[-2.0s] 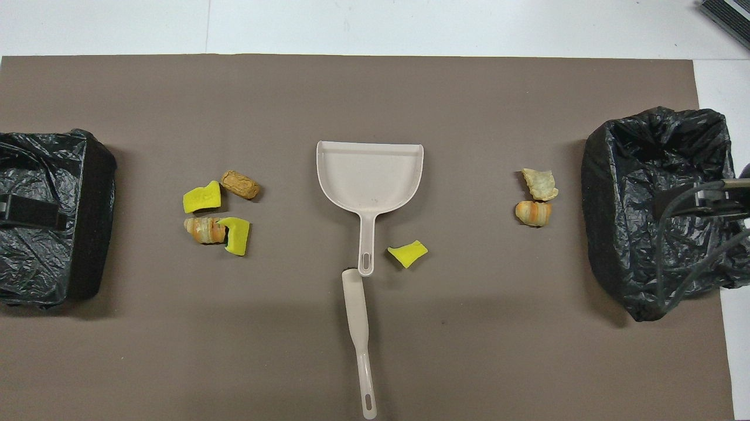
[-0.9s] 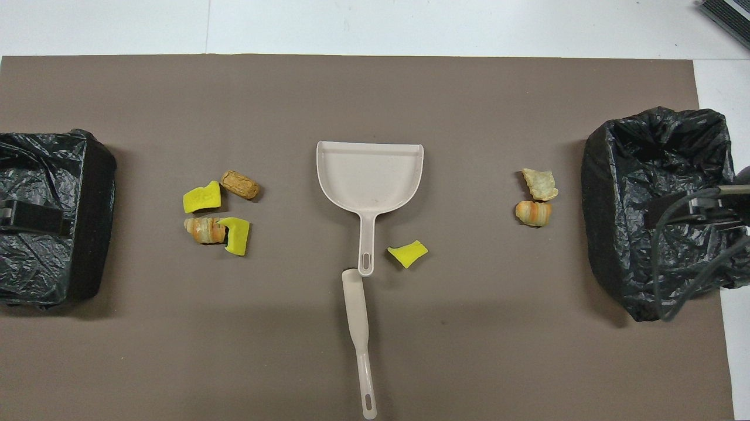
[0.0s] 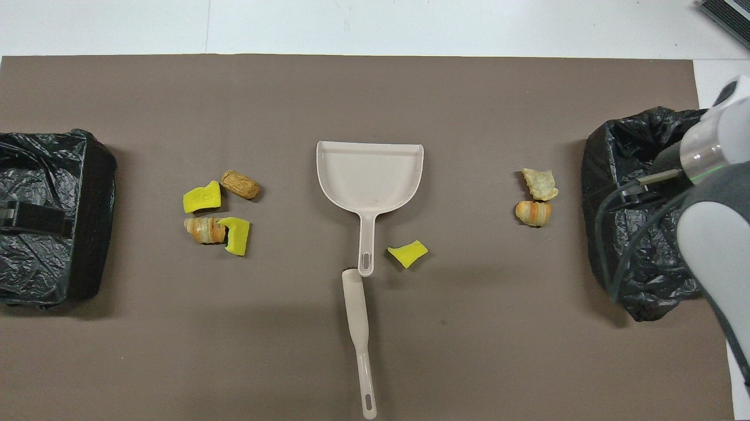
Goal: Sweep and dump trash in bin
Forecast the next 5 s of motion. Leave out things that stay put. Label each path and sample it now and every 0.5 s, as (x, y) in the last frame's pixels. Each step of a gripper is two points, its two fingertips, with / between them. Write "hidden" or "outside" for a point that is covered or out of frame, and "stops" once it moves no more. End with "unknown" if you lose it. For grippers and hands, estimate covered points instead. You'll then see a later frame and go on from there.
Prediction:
beige dustpan: (369, 189) (369, 189) (369, 189) (369, 189) (369, 189) (370, 188) (375, 181) (395, 160) (408, 150) (410, 164) (420, 167)
robot's left gripper: (62, 228)/outside (64, 232)/outside (66, 239)/outside (66, 239)/outside (66, 239)/outside (66, 239)/outside (67, 240)/outside (160, 246)/(97, 245) (296, 285)/(242, 288) (376, 342)/(328, 349) (386, 364)/(340, 370)
robot's right gripper: (654, 197)/(596, 210) (570, 176)/(520, 193) (475, 185)/(428, 195) (399, 211)/(353, 212) (385, 227)/(345, 226) (377, 234)/(355, 234) (384, 228)/(369, 228) (417, 209)/(402, 212) (442, 193)/(428, 200) (460, 191)/(450, 203) (475, 186)/(468, 199)

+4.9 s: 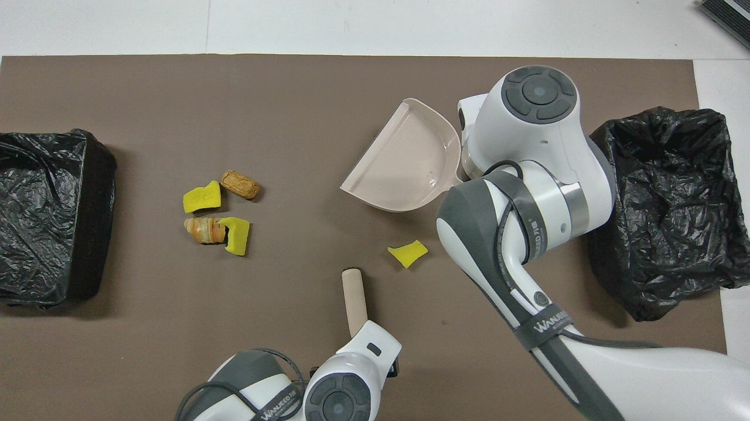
beige dustpan: (418, 167) (425, 167) (426, 174) (422, 184) (428, 202) (414, 223) (396, 235) (384, 236) (378, 233) stops
beige hand brush: (359, 339) (359, 339) (359, 339) (356, 339) (306, 326) (190, 251) (148, 211) (174, 222) (240, 241) (299, 259) (298, 247)
yellow sponge chunk: (202, 198) (202, 198) (202, 198) (202, 198) (202, 198) (202, 198) (202, 198) (209, 199) (268, 208) (331, 222) (353, 228)
L-shaped yellow-green sponge piece: (236, 235) (236, 235) (236, 235) (236, 235) (236, 235) (236, 235) (236, 235) (239, 236) (295, 251) (356, 256) (377, 253)
brown nugget: (240, 185) (240, 185) (240, 185) (240, 185) (240, 185) (240, 185) (240, 185) (240, 185) (267, 174) (282, 167) (282, 167)
tapered striped pastry piece: (205, 230) (205, 230) (205, 230) (205, 230) (205, 230) (205, 230) (205, 230) (210, 231) (267, 246) (330, 259) (348, 263)
robot's left gripper: (381, 361)/(336, 368) (387, 362)/(342, 369) (382, 362)/(346, 368) (369, 364)/(357, 366) (317, 352)/(303, 354) (197, 281)/(182, 282) (142, 230)/(128, 231) (175, 248)/(163, 248) (240, 263)/(228, 263) (311, 288)/(300, 287) (300, 277)/(288, 275)
robot's right gripper: (473, 187)/(465, 200) (482, 185)/(475, 198) (485, 184)/(480, 198) (485, 189)/(481, 204) (491, 195)/(491, 210) (474, 204)/(476, 219) (443, 216)/(445, 231) (435, 221)/(436, 235) (429, 218)/(430, 233) stops

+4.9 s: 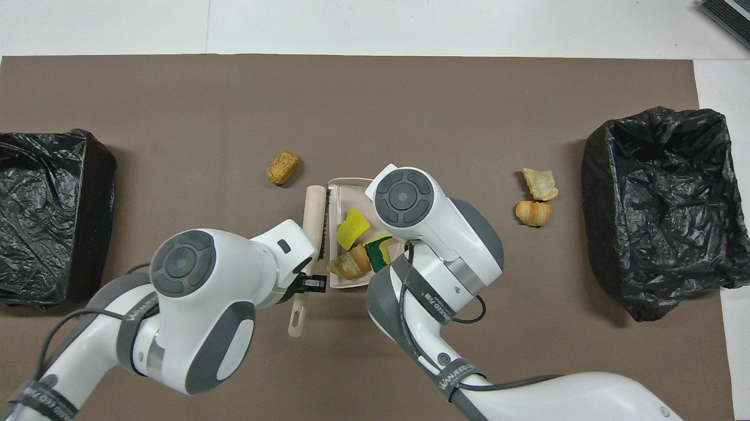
beige dustpan: (376, 232) (376, 231) (378, 230) (381, 227) (389, 219) (401, 201) (426, 183) (503, 174) (601, 177) (712, 200) (738, 214)
beige hand brush: (309, 257) (236, 188) (268, 208) (300, 231) (332, 261) (306, 262) (299, 272) (348, 304) (356, 310) (365, 315) (370, 319)
yellow sponge chunk: (353, 228) (353, 228) (355, 225) (360, 222) (380, 219) (393, 199) (418, 180) (496, 170) (594, 172) (708, 190) (737, 203)
L-shaped yellow-green sponge piece: (377, 253) (377, 252) (379, 251) (383, 248) (393, 243) (408, 223) (435, 205) (515, 196) (614, 198) (729, 218) hidden
brown nugget: (282, 167) (284, 168) (306, 188) (330, 207) (355, 217) (366, 196) (390, 178) (466, 170) (563, 172) (671, 193) (701, 203)
tapered striped pastry piece: (348, 263) (348, 263) (349, 260) (353, 258) (367, 253) (379, 235) (405, 218) (484, 210) (583, 213) (693, 233) (722, 243)
robot's left gripper: (311, 282)/(299, 281) (226, 215)/(213, 212) (242, 208)/(231, 205) (295, 263)/(284, 259) (340, 284)/(329, 284) (320, 270)/(307, 271) (303, 299)/(289, 301) (361, 330)/(349, 332) (368, 332)/(356, 333) (377, 337)/(365, 339) (384, 336)/(357, 340)
robot's right gripper: (428, 218)/(429, 233) (429, 218)/(429, 232) (429, 218)/(430, 232) (434, 216)/(434, 230) (438, 214)/(438, 229) (448, 202)/(447, 216) (484, 166)/(485, 181) (567, 152)/(571, 167) (666, 152)/(671, 167) outside outside

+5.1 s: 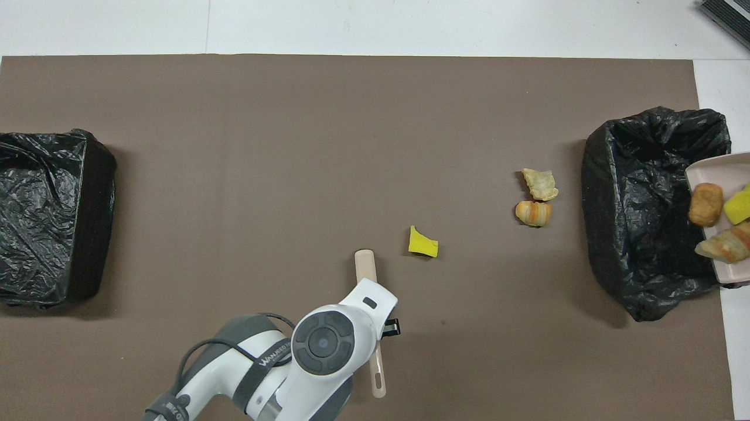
beige dustpan: (741, 216) (744, 201) (745, 190) (747, 172) (704, 205) (640, 196) (600, 174) (557, 164) (493, 160) (432, 152) (403, 147)
yellow sponge chunk: (741, 205) (717, 205) (715, 207) (715, 207) hidden (715, 207) hidden hidden hidden (715, 207) (715, 207)
L-shaped yellow-green sponge piece: hidden hidden (741, 228) (702, 242) hidden (709, 242) hidden hidden hidden (711, 242) (711, 242)
brown nugget: (705, 205) (691, 211) (687, 212) (688, 210) hidden hidden hidden hidden hidden (688, 210) (688, 210)
tapered striped pastry piece: (725, 244) (650, 249) (650, 249) (650, 249) (650, 249) hidden (650, 249) hidden hidden (650, 249) (650, 249)
robot's left gripper: (384, 328)/(351, 334) (327, 274)/(281, 287) (239, 262)/(190, 271) (172, 251)/(123, 256) (117, 207)/(61, 211) (77, 190)/(11, 193) (58, 211)/outside (55, 219)/outside (53, 230)/outside (53, 235)/outside (47, 232)/outside
robot's right gripper: outside outside outside outside outside (732, 196)/(730, 214) (675, 210)/(664, 224) (610, 217)/(594, 226) (533, 223)/(517, 228) (449, 203)/(433, 204) (411, 195)/(397, 194)

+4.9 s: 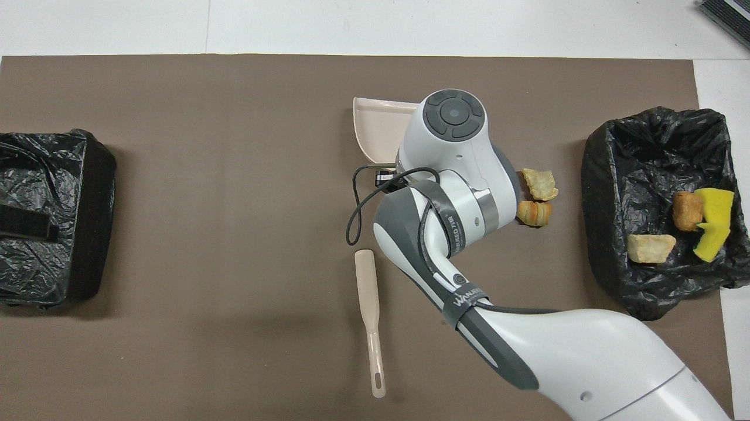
robot's left gripper: (48, 234)/outside (45, 226)/outside (37, 219)/outside (46, 221)/outside (49, 224)/outside (49, 225)/outside (51, 225)/outside (51, 226)/outside (51, 227)/outside (50, 227)/outside (52, 217)/outside
robot's right gripper: (414, 193)/(399, 192) (402, 196)/(386, 194) (415, 184)/(371, 180) (435, 191)/(385, 186) (443, 211)/(391, 209) (432, 236)/(381, 235) (412, 319)/(361, 319) (406, 349)/(360, 350) (391, 345)/(357, 348) (381, 351)/(362, 354) (384, 359)/(372, 360)

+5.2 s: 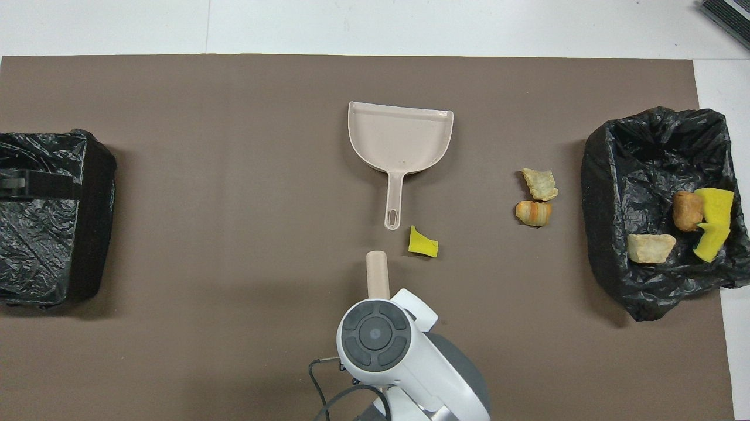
beige dustpan: (400, 150) (400, 150) (400, 150) (400, 150) (400, 150) (400, 150) (395, 146) (358, 116) (324, 185) (313, 234) (330, 244)
beige hand brush: (381, 325) (447, 276) (524, 225) (554, 199) (570, 202) (559, 212) (554, 211) (561, 224) (510, 236) (466, 263) (436, 276)
small yellow sponge wedge: (422, 243) (422, 243) (422, 243) (422, 243) (422, 243) (422, 243) (422, 243) (422, 243) (422, 243) (412, 245) (381, 251)
pale crust piece: (539, 184) (539, 184) (539, 184) (539, 184) (539, 184) (539, 184) (530, 184) (526, 186) (480, 195) (434, 221) (403, 233)
small striped bread roll: (533, 213) (533, 213) hidden (533, 213) (533, 213) (533, 212) (522, 213) (518, 216) (480, 226) (439, 251) (407, 264)
robot's left gripper: (71, 190)/(3, 192) (179, 149)/(121, 150) (319, 172)/(270, 169) (390, 180)/(344, 178) (420, 199)/(376, 198) (421, 203)/(378, 201) (402, 199)/(387, 199) (337, 172)/(322, 166) (268, 223)/(259, 209) (245, 265)/(240, 250) (265, 276)/(260, 262)
robot's right gripper: (391, 362)/(377, 363) (453, 313)/(437, 312) (539, 258)/(524, 259) (566, 224)/(552, 226) (582, 228)/(569, 230) (571, 236)/(558, 237) (570, 236)/(556, 237) (572, 250)/(559, 250) (522, 262)/(510, 263) (479, 291)/(467, 293) (445, 304)/(433, 307)

